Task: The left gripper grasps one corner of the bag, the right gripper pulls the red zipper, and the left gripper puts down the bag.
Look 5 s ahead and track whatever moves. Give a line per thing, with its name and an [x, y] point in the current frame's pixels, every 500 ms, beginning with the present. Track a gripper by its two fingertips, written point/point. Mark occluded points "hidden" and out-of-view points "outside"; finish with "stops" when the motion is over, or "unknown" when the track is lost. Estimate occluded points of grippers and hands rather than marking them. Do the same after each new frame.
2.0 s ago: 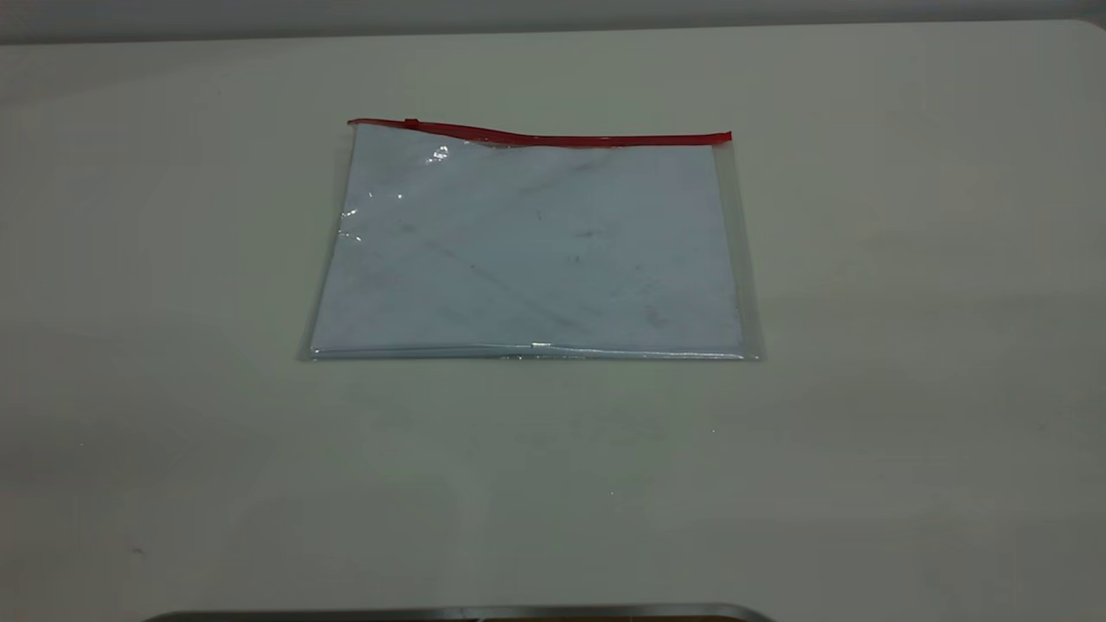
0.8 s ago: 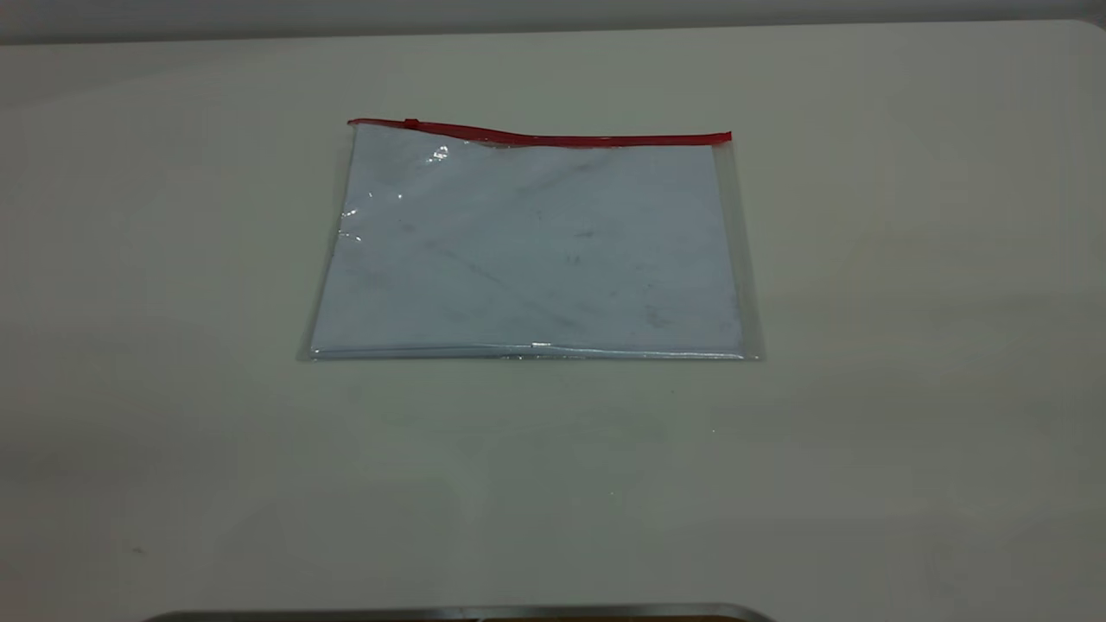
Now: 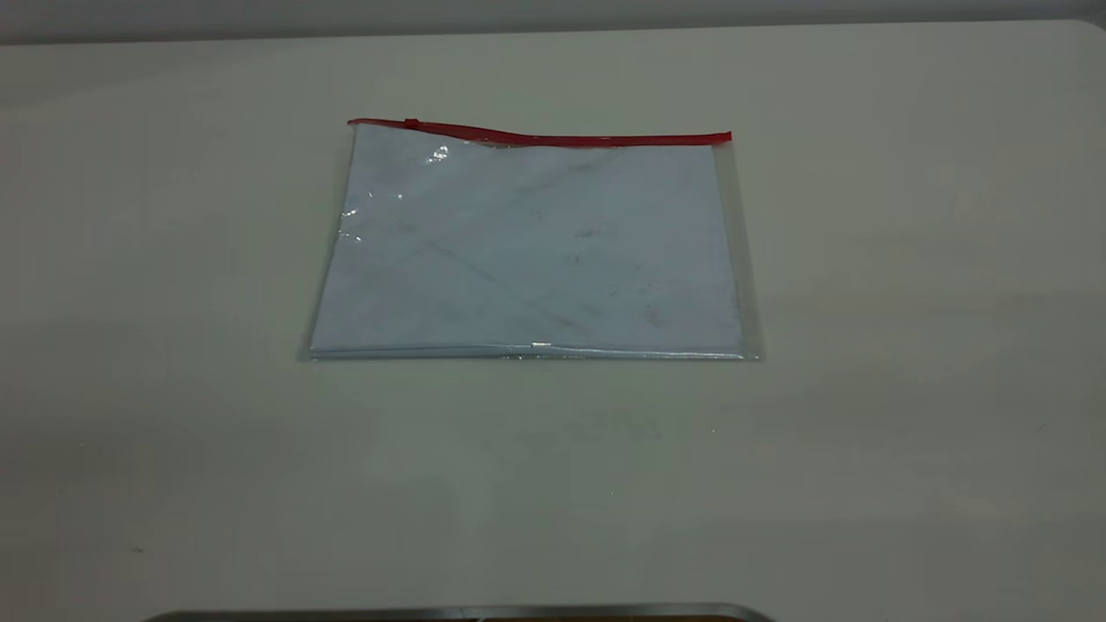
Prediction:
robot's left gripper: outside outside outside [70, 67]/[130, 50] [271, 134]/[310, 123] [359, 168]/[392, 164] [385, 148]/[386, 148] [371, 120]/[372, 121] [376, 125]/[376, 126] [388, 93]/[388, 93] [360, 73]/[361, 73]
robot's right gripper: outside outside outside outside [655, 3]/[707, 16] [653, 1]/[705, 17] outside outside [466, 64]/[491, 66] [473, 57]/[502, 48] [473, 66]/[502, 58]

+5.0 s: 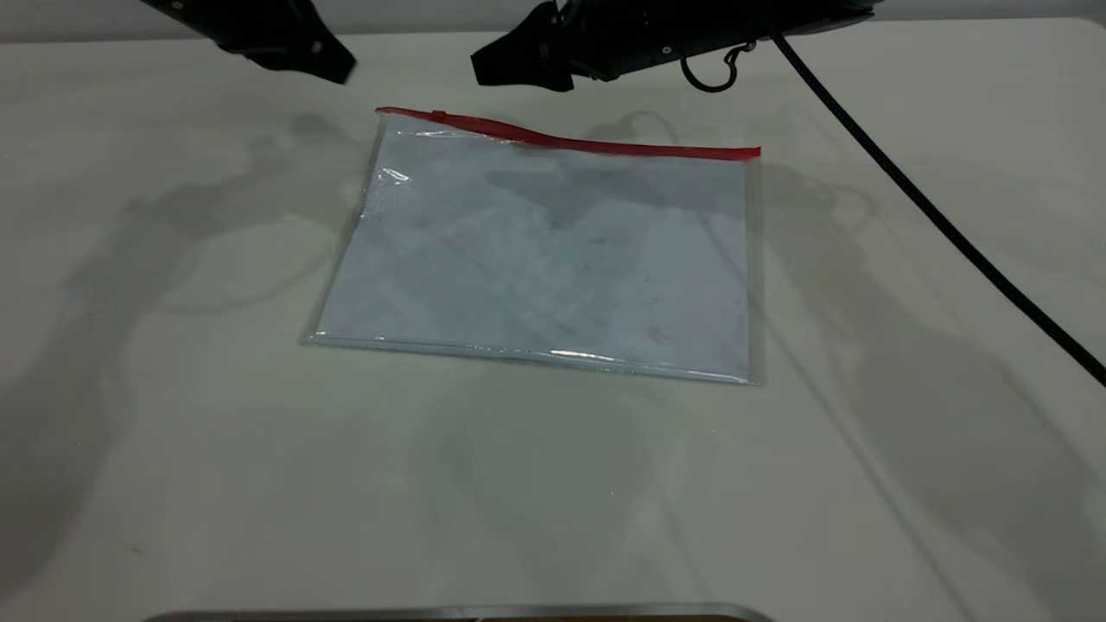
clear plastic bag with red zipper: [548, 252] [548, 252] [549, 252] [560, 253] [560, 252] [547, 250] [550, 257] [550, 257] [550, 257] [554, 260] [565, 267]
robot's left gripper: [350, 68]/[353, 70] [317, 150]/[350, 155] [364, 162]/[392, 163] [400, 150]/[409, 153] [404, 130]/[405, 131] [383, 126]/[383, 127] [392, 74]/[393, 75] [331, 88]/[354, 96] [356, 134]/[385, 135] [394, 144]/[421, 147] [402, 141]/[429, 144]
robot's right gripper: [474, 68]/[502, 60] [476, 71]/[503, 64] [474, 72]/[500, 64] [475, 79]/[502, 71] [469, 82]/[493, 75] [461, 40]/[485, 32] [461, 37]/[486, 29] [464, 55]/[487, 46] [466, 65]/[489, 56] stops

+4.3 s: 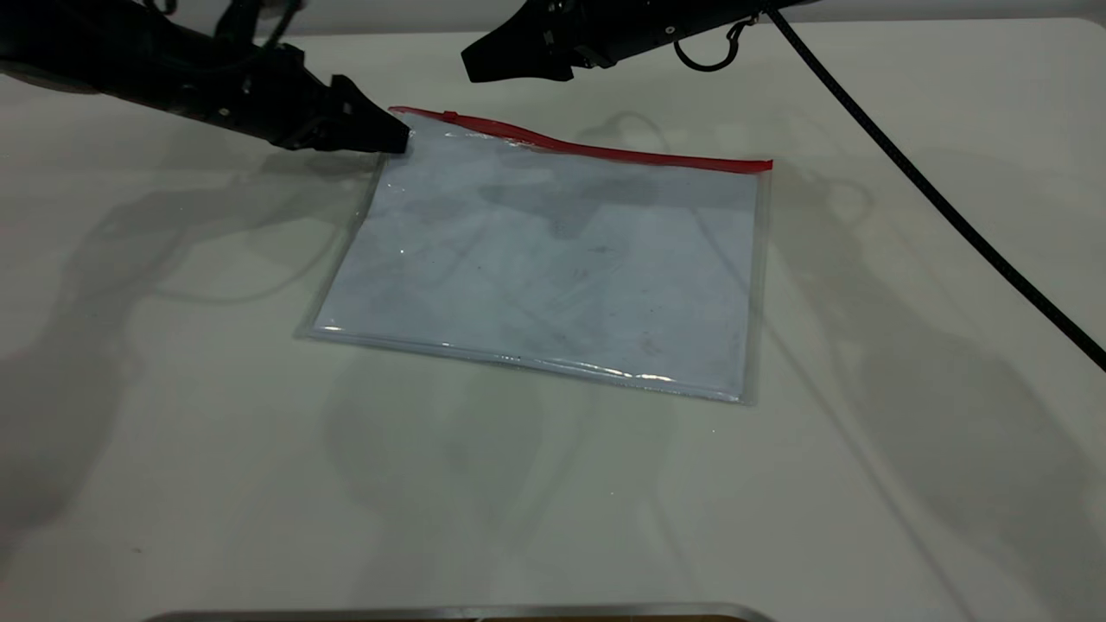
clear plastic bag with red zipper: [550, 257] [561, 265] [573, 272] [576, 277] [575, 281] [575, 285] [578, 289] [580, 293] [582, 295] [582, 293] [548, 291]
robot's left gripper: [381, 139]/[408, 141] [408, 139]/[435, 141] [411, 161]/[437, 160] [445, 148]/[449, 149] [446, 130]/[446, 132] [413, 171]/[413, 172] [401, 164]/[418, 172] [389, 159]/[417, 163] [408, 193]/[437, 192] [441, 183]/[450, 185] [429, 165]/[429, 168]
robot's right gripper: [466, 65]/[489, 56] [466, 65]/[488, 57] [466, 66]/[487, 57] [465, 66]/[486, 58] [461, 67]/[481, 60] [459, 65]/[479, 59] [459, 65]/[478, 59] [458, 64]/[477, 60] [458, 64]/[476, 60] [458, 66]/[477, 62] [449, 31]/[469, 29]

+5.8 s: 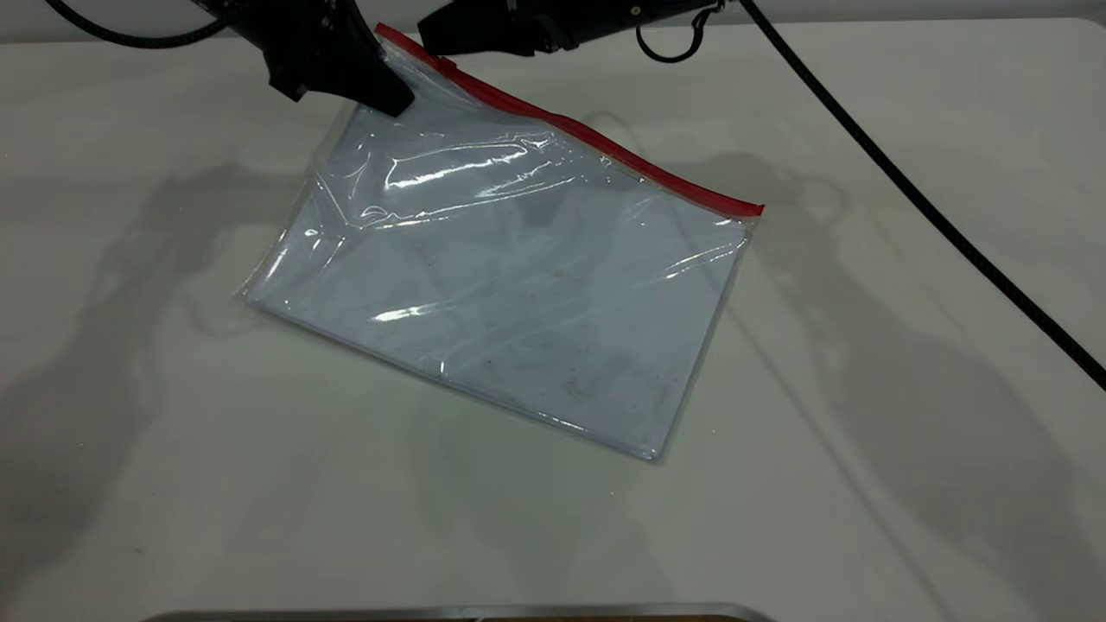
clear plastic bag with red zipper: [505, 256] [505, 256] [505, 254] [506, 244] [487, 215] [460, 182] [447, 160] [440, 145] [454, 187] [466, 225] [471, 247]
robot's left gripper: [410, 97]/[410, 101] [409, 97]/[409, 101] [409, 97]/[409, 101] [416, 81]/[417, 85] [416, 24]/[416, 27] outside outside outside outside [392, 52]/[412, 27] outside
robot's right gripper: [424, 40]/[446, 39] [427, 68]/[450, 66] [434, 67]/[447, 66] [443, 61]/[445, 61] [481, 49]/[482, 49] [546, 76]/[548, 76] [660, 195]/[662, 194] [695, 201]/[698, 198] outside outside outside

